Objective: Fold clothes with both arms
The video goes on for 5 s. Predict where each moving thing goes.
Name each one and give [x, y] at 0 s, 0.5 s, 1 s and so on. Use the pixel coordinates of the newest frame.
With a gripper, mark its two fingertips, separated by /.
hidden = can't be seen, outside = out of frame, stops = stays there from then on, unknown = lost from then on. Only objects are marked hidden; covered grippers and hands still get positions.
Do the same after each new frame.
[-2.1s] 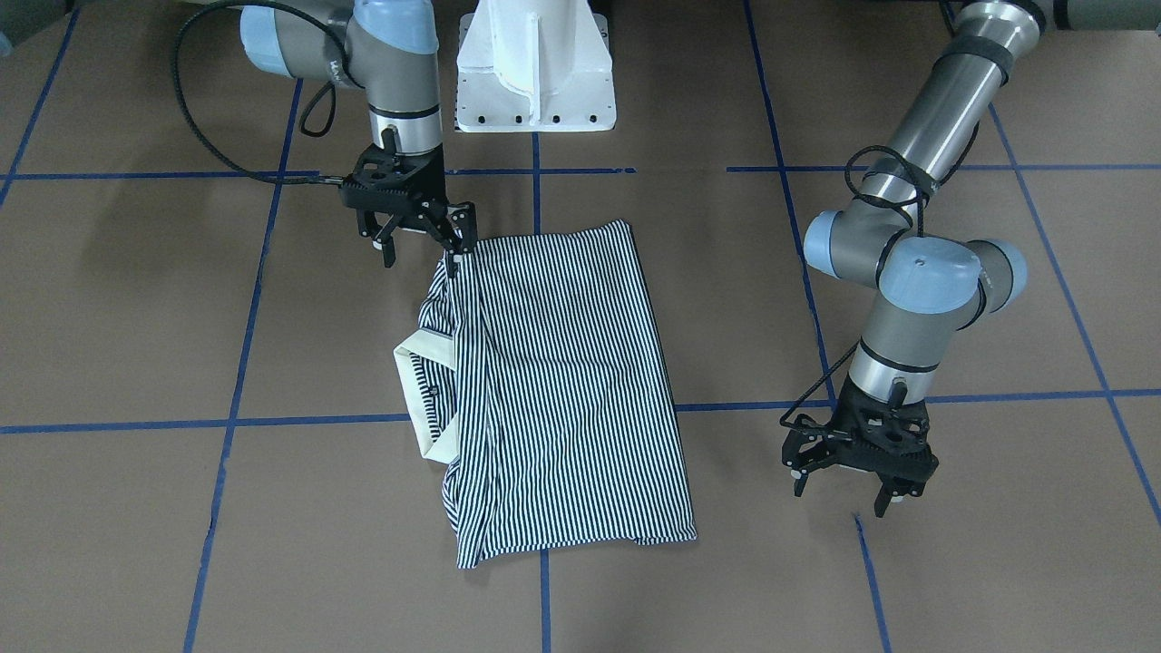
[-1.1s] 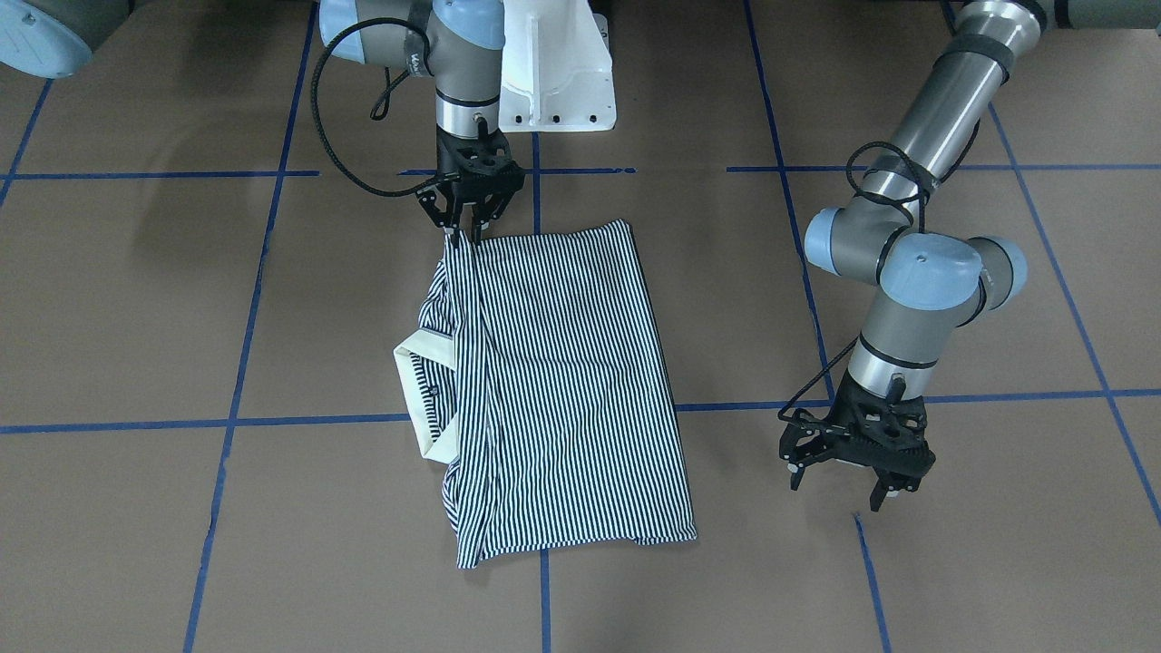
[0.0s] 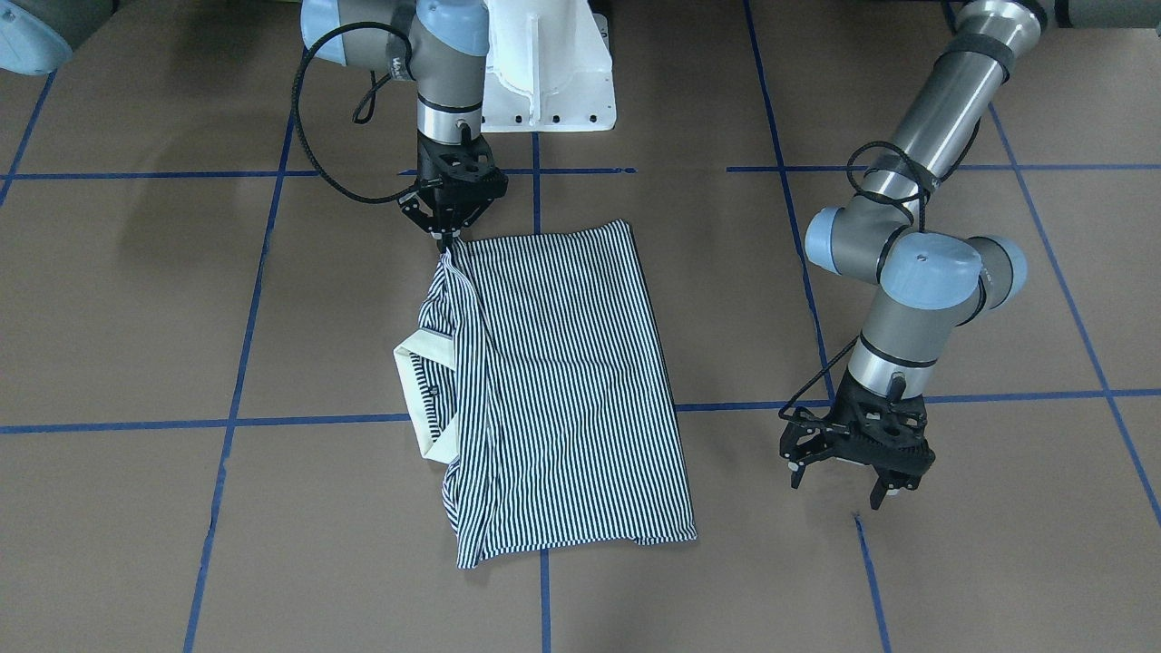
robot's right gripper: [445, 251]/[445, 251] [418, 248]/[418, 248] [425, 234]/[402, 236] [455, 229]/[393, 234] [465, 245]/[421, 249] [446, 241]/[442, 241] [437, 244]/[437, 244] [412, 239]/[412, 239] [407, 237]/[403, 237] [434, 253]/[381, 256] [457, 314]/[393, 315]

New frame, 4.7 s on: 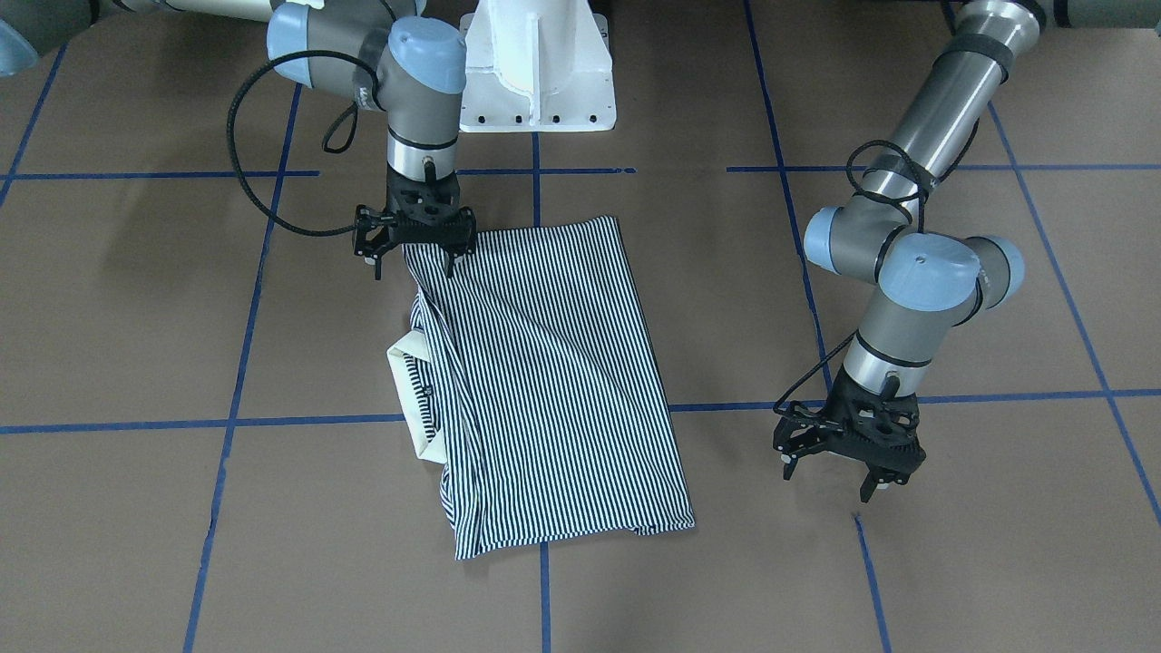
striped shirt with white collar: [544, 385] [538, 386] [532, 387] [526, 388] [510, 387] stops
robot's left gripper: [860, 499]/[789, 478] [855, 495]/[784, 473] [855, 495]/[785, 473] [855, 495]/[785, 473] [854, 495]/[784, 473] [850, 494]/[779, 471] [836, 492]/[764, 466] [749, 414]/[683, 388] [641, 284]/[582, 267] [585, 233]/[551, 232] [570, 222]/[546, 222]
robot's right gripper: [445, 276]/[383, 278] [457, 321]/[393, 321] [445, 332]/[381, 332] [395, 355]/[328, 357] [355, 370]/[283, 373] [380, 387]/[304, 394] [429, 420]/[354, 426] [403, 419]/[323, 428] [337, 365]/[258, 379] [323, 354]/[244, 368] [318, 346]/[240, 360]

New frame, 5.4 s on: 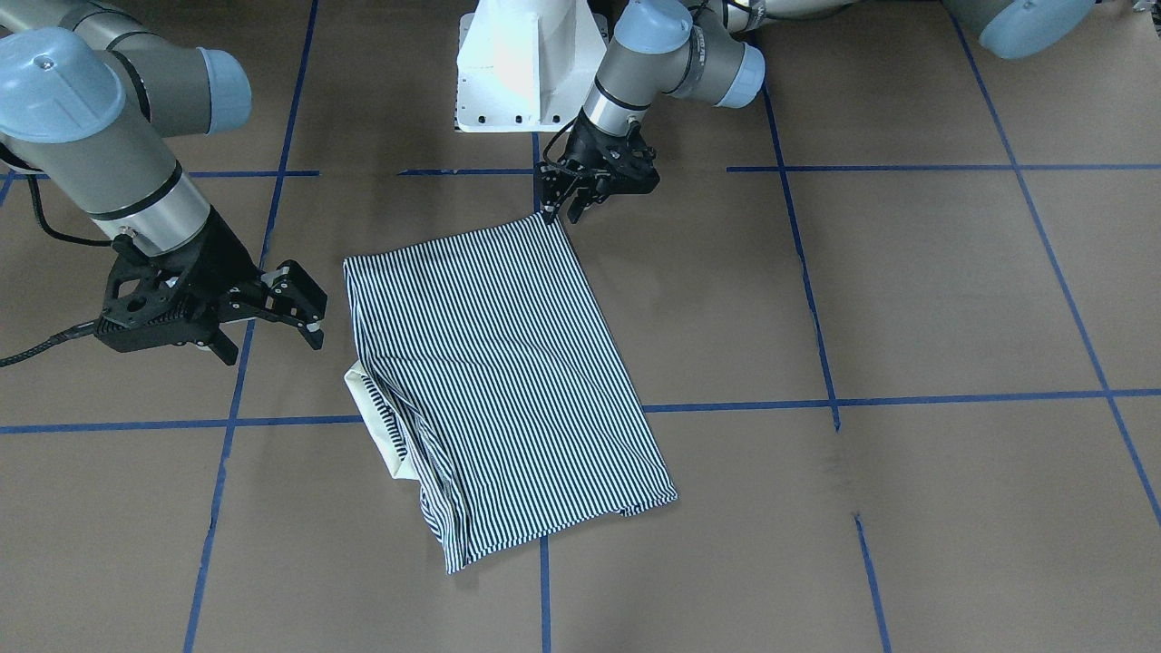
striped shirt with white collar: [508, 386] [508, 386] [508, 386] [508, 386] [508, 386] [516, 381] [528, 371] [539, 363] stops
robot's left gripper: [564, 223]/[541, 223] [559, 226]/[536, 227] [560, 229]/[537, 229] [557, 229]/[537, 229] [547, 229]/[547, 229] [562, 225]/[561, 225] [589, 216]/[589, 216] [625, 205]/[624, 205] stops
robot's right gripper: [319, 343]/[241, 357] [318, 342]/[240, 356] [319, 342]/[241, 356] [319, 343]/[240, 356] [318, 343]/[240, 356] [337, 330]/[263, 336] [420, 266]/[355, 265] [466, 239]/[416, 230] [458, 231]/[414, 217] [461, 226]/[418, 212] [457, 234]/[419, 221]

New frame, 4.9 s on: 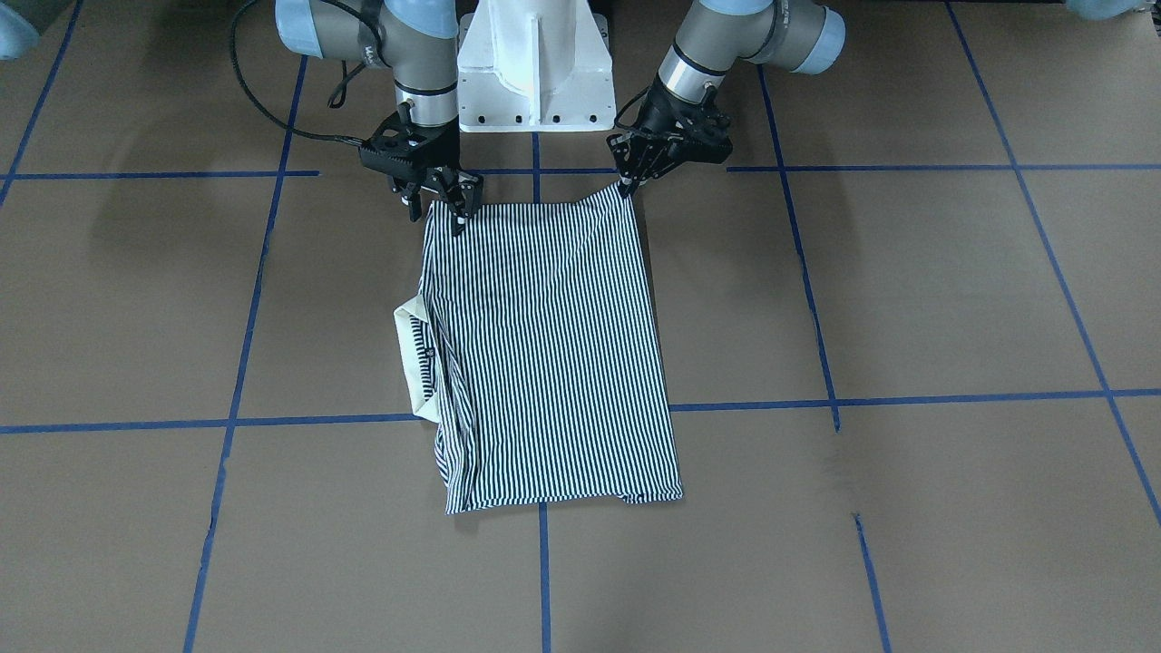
striped shirt with white collar: [542, 357] [542, 357] [542, 356] [542, 356] [542, 355] [546, 342] [556, 306] [570, 287] [582, 269] [585, 282] [587, 295]
robot's left gripper: [622, 197]/[621, 197] [621, 196]/[620, 196] [621, 196]/[620, 196] [620, 196]/[620, 196] [619, 195]/[619, 195] [617, 190]/[616, 190] [623, 120]/[622, 120] [640, 77]/[639, 77] [656, 175]/[655, 175] [681, 281]/[680, 281] [693, 344]/[693, 344]
robot's right gripper: [457, 234]/[419, 221] [457, 235]/[421, 222] [458, 235]/[423, 223] [448, 231]/[442, 229] [446, 230]/[445, 230] [445, 224]/[445, 223] [439, 169]/[438, 169] [449, 130]/[448, 130] [484, 187]/[483, 186] [510, 275]/[510, 275] [518, 353]/[517, 353]

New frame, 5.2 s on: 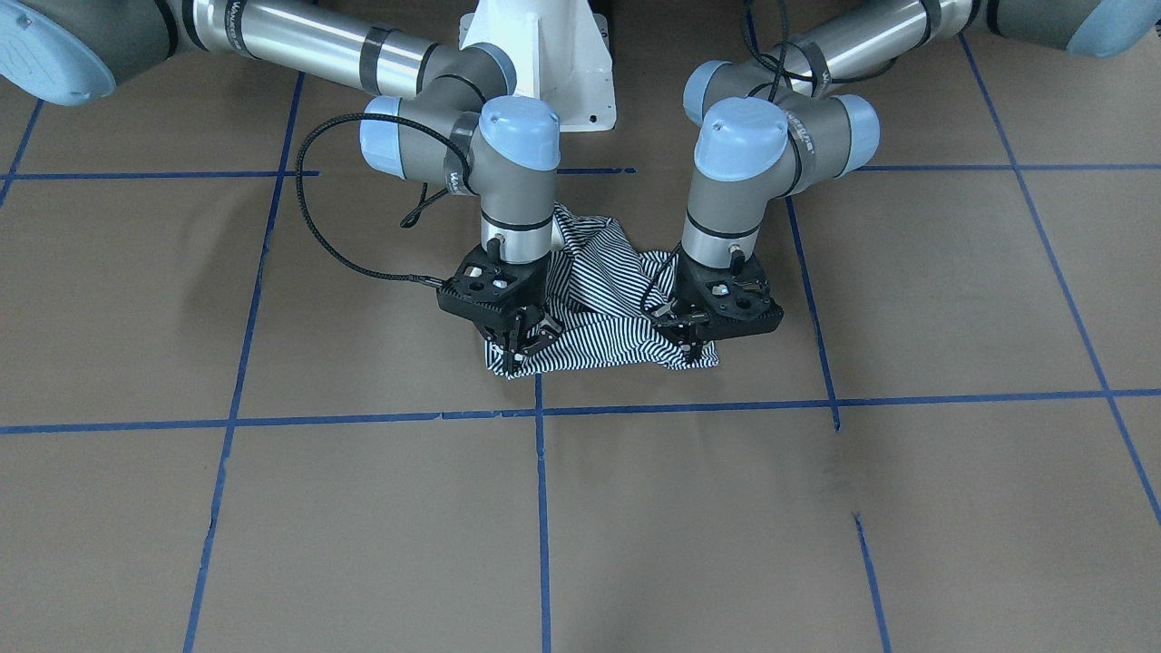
robot's left gripper: [690, 359]/[690, 359] [709, 363]/[689, 364] [796, 360]/[724, 347] stops
robot's right gripper: [513, 369]/[512, 369] [532, 375]/[500, 365] [564, 306]/[497, 290] [571, 223]/[510, 212] [548, 208]/[511, 206] [547, 200]/[516, 200] [547, 193]/[518, 194] [549, 192]/[520, 194] [547, 196]/[517, 199] [554, 195]/[508, 200] [533, 205]/[524, 205]

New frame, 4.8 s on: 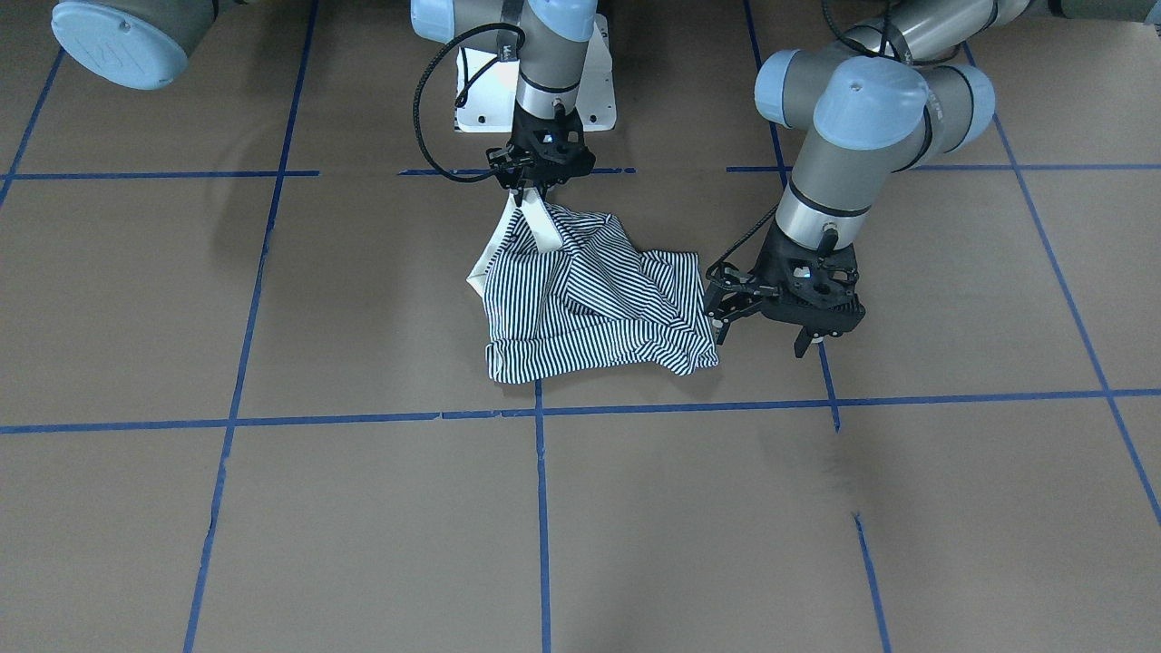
striped shirt with white collar: [584, 299] [590, 321] [596, 345] [603, 371] [611, 396] [616, 413] [608, 411] stops
robot's left gripper: [794, 353]/[721, 340] [794, 348]/[721, 335] [793, 347]/[720, 334] [794, 346]/[721, 334] [794, 342]/[722, 333] [821, 337]/[747, 322] [858, 337]/[784, 319] [824, 346]/[751, 335] [693, 373]/[620, 368] [588, 389]/[516, 382] [601, 403]/[526, 383]
robot's right gripper: [540, 200]/[519, 203] [522, 223]/[521, 223] [504, 270]/[502, 270] [521, 307]/[520, 307] [547, 392]/[545, 392] [605, 406]/[583, 406] [657, 397]/[613, 397] [578, 410]/[496, 420] [370, 445]/[275, 475] [277, 453]/[184, 487] [211, 463]/[115, 486]

